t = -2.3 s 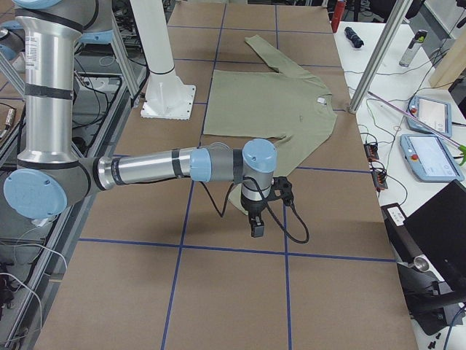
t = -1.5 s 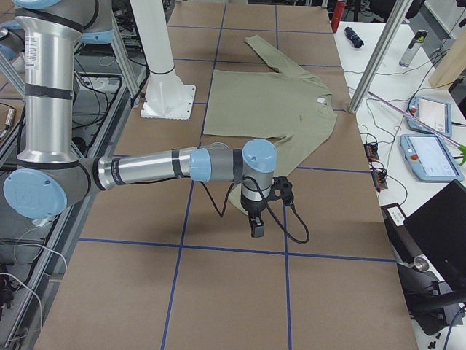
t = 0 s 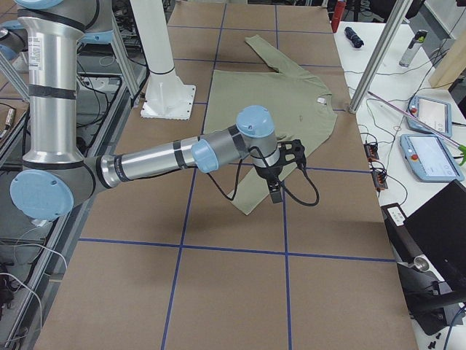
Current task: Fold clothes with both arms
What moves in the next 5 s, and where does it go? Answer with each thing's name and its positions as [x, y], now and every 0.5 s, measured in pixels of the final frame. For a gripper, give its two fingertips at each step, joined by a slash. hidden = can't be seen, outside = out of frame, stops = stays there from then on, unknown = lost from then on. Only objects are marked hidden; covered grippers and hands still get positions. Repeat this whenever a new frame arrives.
robot's right gripper: [274, 177]/[279, 201] [265, 180]/[265, 202] [261, 187]/[259, 203] [255, 198]/[253, 210] [250, 203]/[248, 215] [248, 206]/[247, 217] [249, 208]/[247, 216] [250, 207]/[249, 215] [250, 209]/[250, 212] [254, 199]/[254, 199] [268, 153]/[268, 154]

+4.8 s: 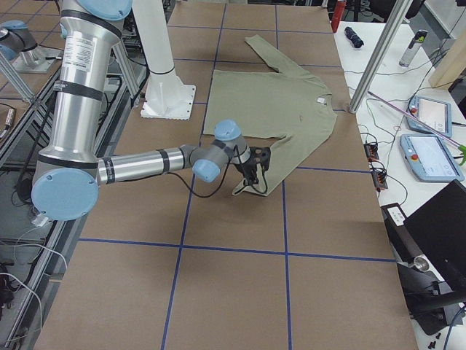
olive green long-sleeve shirt: [271, 111] [271, 107] [271, 104] [270, 102] stops
robot's left gripper: outside outside outside outside outside outside outside outside outside/[274, 1] [268, 15]/[260, 22] [258, 32]/[250, 38]
robot's right gripper: [259, 175]/[259, 175] [282, 125]/[282, 125] [299, 86]/[299, 87] [312, 68]/[311, 68] [301, 59]/[301, 60] [299, 46]/[299, 47] [299, 35]/[297, 39] [309, 37]/[306, 48] [317, 65]/[320, 78] [303, 115]/[309, 132] [289, 137]/[294, 157]

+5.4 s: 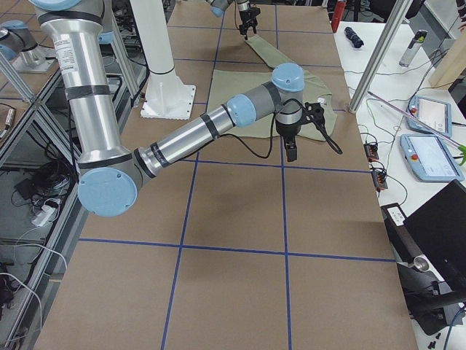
robot's left gripper: [254, 36]/[246, 42] [250, 36]/[242, 41] [250, 38]/[244, 42] [249, 40]/[245, 43] [248, 41]/[248, 41] [267, 36]/[267, 36] [294, 35]/[294, 35] [311, 46]/[311, 46] [304, 83]/[304, 84] [279, 110]/[279, 111] [272, 113]/[268, 117]
robot's right gripper: [286, 140]/[291, 161] [286, 141]/[290, 162] [285, 142]/[289, 163] [286, 143]/[290, 163] [286, 143]/[289, 163] [281, 154]/[286, 174] [273, 168]/[278, 190] stops

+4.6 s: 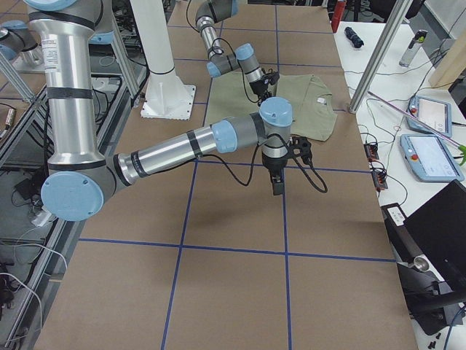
robot's left gripper: [273, 114]/[273, 115] [276, 108]/[270, 114] [288, 81]/[280, 90] [289, 50]/[280, 58] [288, 30]/[278, 37] [283, 25]/[274, 31] stops
robot's right gripper: [272, 172]/[277, 194] [275, 168]/[280, 189] [285, 147]/[295, 165] [288, 114]/[294, 128] [284, 100]/[289, 111] [278, 105]/[282, 112] [274, 110]/[277, 115] [274, 111]/[277, 116] stops

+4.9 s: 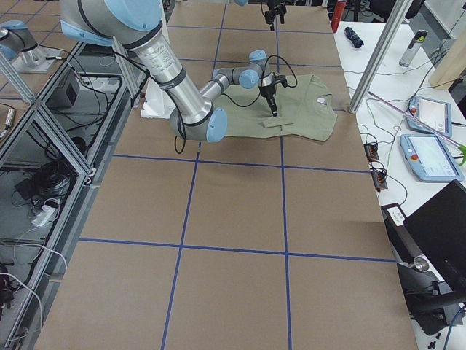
robot's left gripper: [282, 26]/[273, 32] [282, 25]/[273, 32] [282, 25]/[273, 32] [282, 26]/[273, 32] [282, 26]/[273, 32] [282, 26]/[273, 32] [281, 27]/[273, 33] [273, 35]/[267, 40] [250, 45]/[248, 49] [227, 62]/[228, 65] [219, 68]/[220, 72]
robot's right gripper: [274, 114]/[276, 117] [275, 115]/[275, 117] [276, 114]/[276, 114] [281, 123]/[281, 123] [284, 131]/[284, 131] [286, 131]/[289, 134] [280, 110]/[285, 121] [261, 102]/[261, 115] [235, 101]/[232, 115] [222, 104]/[217, 117] [219, 105]/[215, 120]

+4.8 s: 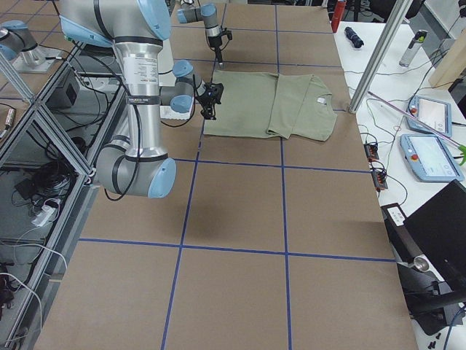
robot's left gripper: [221, 67]/[222, 70] [217, 70]/[218, 73] [216, 71]/[216, 75] [215, 73]/[215, 76] [215, 74]/[215, 75] [215, 71]/[215, 71] stops
robot's right gripper: [220, 105]/[215, 119] [219, 105]/[214, 120] [219, 105]/[214, 120] [219, 107]/[215, 122] [219, 109]/[215, 124] [215, 117]/[209, 130] [211, 122]/[205, 136] [210, 125]/[205, 137] [209, 127]/[205, 137] [209, 127]/[205, 136] [208, 126]/[208, 127]

